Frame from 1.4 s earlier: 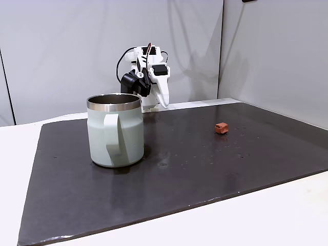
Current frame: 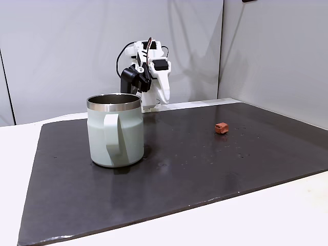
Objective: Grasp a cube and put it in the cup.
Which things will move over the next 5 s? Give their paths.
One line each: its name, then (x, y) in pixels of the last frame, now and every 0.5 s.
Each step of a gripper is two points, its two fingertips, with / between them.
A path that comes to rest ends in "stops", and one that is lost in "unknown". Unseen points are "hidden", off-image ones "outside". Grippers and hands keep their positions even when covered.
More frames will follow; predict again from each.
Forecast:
small red cube: (221, 128) (221, 128) (221, 128) (221, 128) (221, 128) (221, 128) (221, 128) (221, 128) (221, 128) (219, 128) (222, 109)
gripper: (167, 104)/(167, 104) (185, 88)/(185, 88) (205, 84)/(205, 84) (212, 85)/(212, 85) (219, 97)/(219, 97) (219, 103)/(221, 103) (219, 108)/(232, 109) (217, 122)/(231, 126) (219, 130)/(232, 135) (218, 130)/(222, 131) (223, 115)/(227, 116)

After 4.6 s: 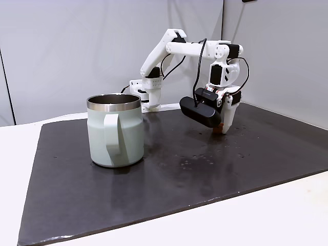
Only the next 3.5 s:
small red cube: (218, 128) (222, 104) (192, 79) (161, 55) (137, 68) (117, 78) hidden hidden
gripper: (218, 130)/(222, 131) (222, 108)/(226, 108) (203, 73)/(205, 72) (161, 62)/(161, 60) (123, 79)/(121, 78) (118, 87)/(117, 85) (115, 89)/(106, 83) (124, 83)/(117, 76)

